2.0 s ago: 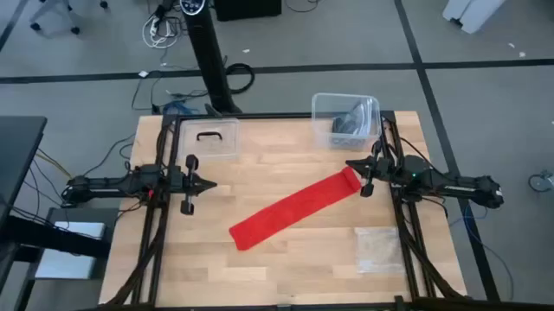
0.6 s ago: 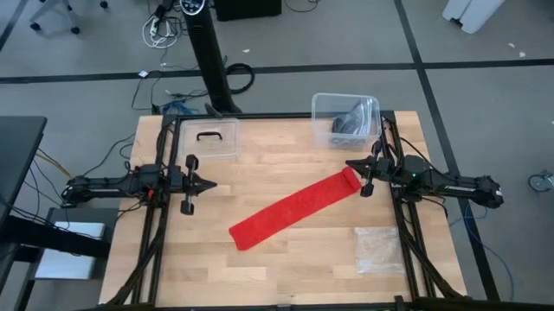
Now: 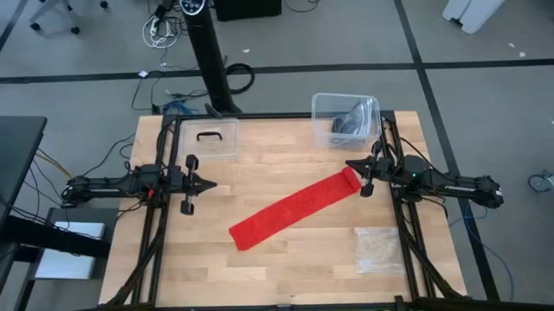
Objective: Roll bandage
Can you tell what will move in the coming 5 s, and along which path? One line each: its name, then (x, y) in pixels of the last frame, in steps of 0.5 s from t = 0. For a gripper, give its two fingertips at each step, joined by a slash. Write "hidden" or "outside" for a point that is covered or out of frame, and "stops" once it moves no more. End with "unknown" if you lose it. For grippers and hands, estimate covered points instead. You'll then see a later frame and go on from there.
robot's right gripper: (345, 162)/(346, 162) (345, 162)/(346, 162) (353, 153)/(353, 153) (343, 159)/(343, 159) (339, 162)/(339, 162) (340, 169)/(340, 169) (343, 182)/(346, 180) (351, 179)/(358, 175) (349, 179)/(360, 172) (352, 186)/(362, 180) (354, 185)/(357, 183)

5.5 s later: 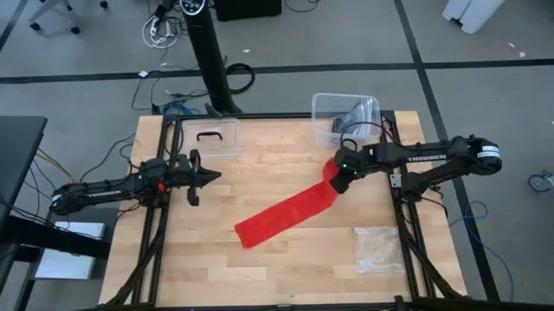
red bandage: (298, 206) (287, 205) (279, 207) (277, 207) (276, 206) (278, 204) (282, 196) (276, 180) (274, 169) (271, 159) (271, 156)
robot's left gripper: (221, 175)/(221, 175) (234, 170)/(234, 170) (265, 165)/(264, 171) (276, 161)/(276, 167) (276, 161)/(276, 166) (277, 161)/(277, 161) (279, 153)/(279, 153) (264, 140)/(264, 140) (250, 133)/(250, 133) (247, 129)/(247, 129) (246, 128)/(246, 128)
robot's right gripper: (339, 175)/(341, 173) (314, 163)/(315, 160) (295, 169)/(295, 166) (293, 167)/(294, 164) (291, 167)/(291, 164) (291, 166)/(292, 161) (302, 163)/(308, 148) (313, 171)/(320, 156) (290, 192)/(296, 181) (282, 197)/(288, 187) (283, 190)/(288, 182)

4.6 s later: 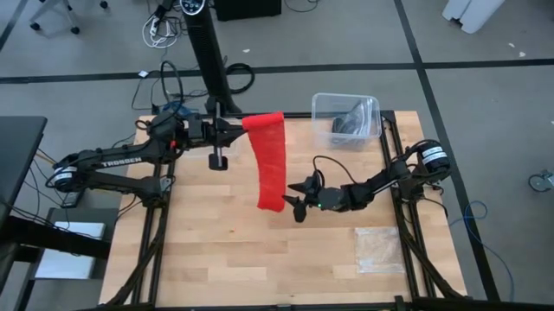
red bandage: (271, 157) (271, 156) (271, 154) (272, 149) (271, 145) (272, 147) (273, 149) (272, 152) (270, 154) (263, 156) (264, 156)
robot's left gripper: (247, 129)/(247, 129) (245, 128)/(245, 128) (244, 127)/(244, 127) (240, 118)/(240, 118) (242, 113)/(242, 113) (246, 118)/(246, 118) (249, 120)/(249, 120) (249, 120)/(249, 120) (248, 114)/(248, 114) (247, 113)/(247, 113) (246, 125)/(246, 125)
robot's right gripper: (282, 196)/(288, 187) (283, 190)/(288, 181) (284, 187)/(284, 186) (287, 199)/(287, 199) (285, 197)/(286, 197) (285, 201)/(287, 194) (278, 206)/(278, 197) (276, 201)/(276, 197) (272, 215)/(272, 215) (271, 215)/(271, 215) (270, 187)/(270, 187)

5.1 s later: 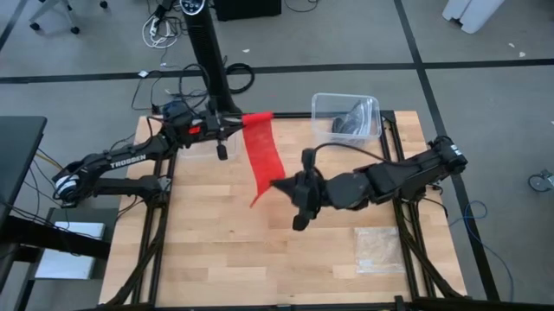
red bandage: (264, 156) (267, 144) (270, 131) (276, 120) (283, 117) (286, 118) (285, 117) (281, 120) (275, 126) (270, 132) (256, 156)
robot's left gripper: (245, 126)/(245, 126) (244, 137)/(244, 137) (252, 160)/(252, 160) (256, 167)/(256, 167) (256, 162)/(256, 162) (254, 154)/(254, 154) (247, 162)/(247, 162) (247, 185)/(247, 185) (243, 193)/(243, 193) (221, 194)/(221, 194) (208, 188)/(208, 188)
robot's right gripper: (270, 182)/(270, 182) (277, 135)/(277, 135) (284, 94)/(284, 94) (296, 72)/(296, 72) (310, 72)/(310, 72) (318, 83)/(318, 83) (319, 73)/(319, 73) (320, 46)/(320, 46) (321, 32)/(321, 32) (310, 57)/(310, 57) (301, 105)/(301, 105)

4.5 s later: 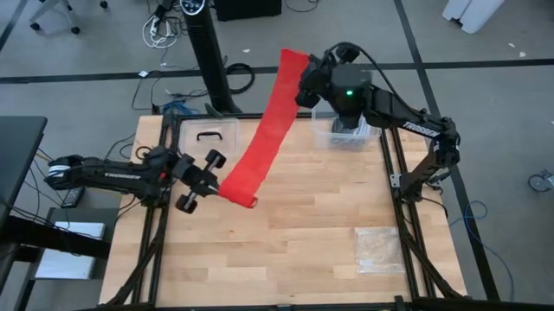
red bandage: (270, 132) (256, 156) (242, 180) (238, 196) (248, 193) (254, 186) (254, 180) stops
robot's left gripper: (221, 194)/(221, 194) (208, 188)/(208, 188) (211, 183)/(211, 183) (219, 180)/(219, 180) (221, 175)/(221, 175) (224, 170)/(224, 170) stops
robot's right gripper: (310, 57)/(310, 57) (301, 105)/(301, 105) (296, 130)/(299, 124) (299, 160)/(303, 148) (279, 190)/(281, 179) (273, 207)/(276, 191) (271, 211)/(276, 197) (268, 214)/(272, 201) (272, 214)/(276, 200) (270, 216)/(274, 203) (265, 220)/(269, 212)

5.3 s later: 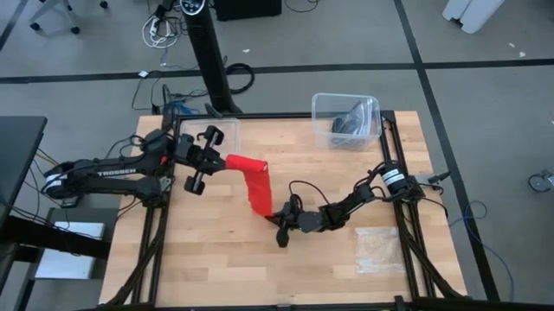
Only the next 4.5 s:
red bandage: (255, 181) (260, 176) (260, 179) (260, 181) (264, 173) (271, 161) (274, 159) (267, 169) (262, 183) (259, 184)
robot's left gripper: (231, 165)/(231, 165) (239, 139)/(239, 139) (245, 132)/(245, 132) (245, 139)/(245, 139) (245, 165)/(245, 165) (251, 182)/(251, 182) (251, 194)/(251, 194) (238, 207)/(238, 207) (230, 210)/(230, 210) (225, 203)/(225, 203)
robot's right gripper: (265, 218)/(266, 217) (266, 226)/(266, 226) (257, 245)/(257, 245) (264, 233)/(264, 233) (273, 185)/(273, 185) (283, 142)/(283, 142) (285, 119)/(285, 119) (282, 122)/(282, 122) (278, 146)/(278, 146) (278, 160)/(279, 158)

